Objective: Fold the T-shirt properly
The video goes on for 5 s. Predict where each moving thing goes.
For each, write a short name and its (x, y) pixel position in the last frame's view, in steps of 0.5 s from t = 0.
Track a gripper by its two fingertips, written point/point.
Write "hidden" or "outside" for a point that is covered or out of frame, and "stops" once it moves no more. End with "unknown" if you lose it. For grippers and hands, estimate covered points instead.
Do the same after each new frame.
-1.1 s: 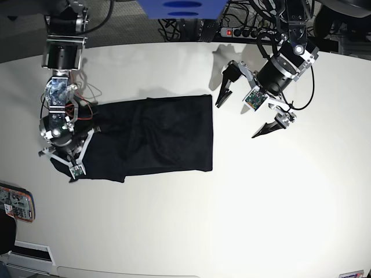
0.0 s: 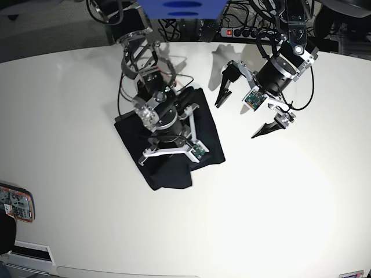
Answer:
black T-shirt: (171, 138) (172, 137) (174, 137) (175, 136) (177, 135) (177, 134) (176, 134) (175, 137) (171, 136) (173, 129) (176, 122)
robot's left gripper: (254, 139)/(221, 112) (253, 136)/(221, 109) (257, 138)/(225, 111) (265, 140)/(232, 115) (245, 132)/(214, 104) (196, 106)/(174, 75) (199, 110)/(178, 81) (214, 126)/(191, 100) (227, 145)/(203, 122) (234, 155)/(209, 132) (238, 164)/(214, 141)
robot's right gripper: (163, 149)/(161, 151) (174, 138)/(172, 140) (207, 126)/(195, 140) (204, 131)/(191, 145) (180, 178)/(161, 187) (174, 184)/(157, 192) (169, 196)/(152, 204) (155, 178)/(140, 186) (140, 159)/(125, 167) (136, 140)/(121, 149) (139, 110)/(123, 120)

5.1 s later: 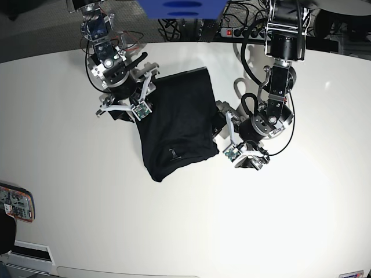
robot's left gripper: (238, 168)/(215, 144) (237, 173)/(214, 150) (262, 171)/(234, 149) (281, 181)/(246, 159) (277, 152)/(233, 127) (297, 116)/(256, 95) (286, 80)/(249, 60) (277, 40)/(246, 17) (276, 24)/(250, 6) (259, 12)/outside outside
robot's right gripper: (139, 105)/(124, 115) (166, 88)/(152, 100) (141, 101)/(125, 111) (134, 146)/(115, 155) (108, 154)/(86, 162) (71, 128)/(48, 133) (61, 82)/(41, 87) (63, 38)/(44, 45) outside outside outside

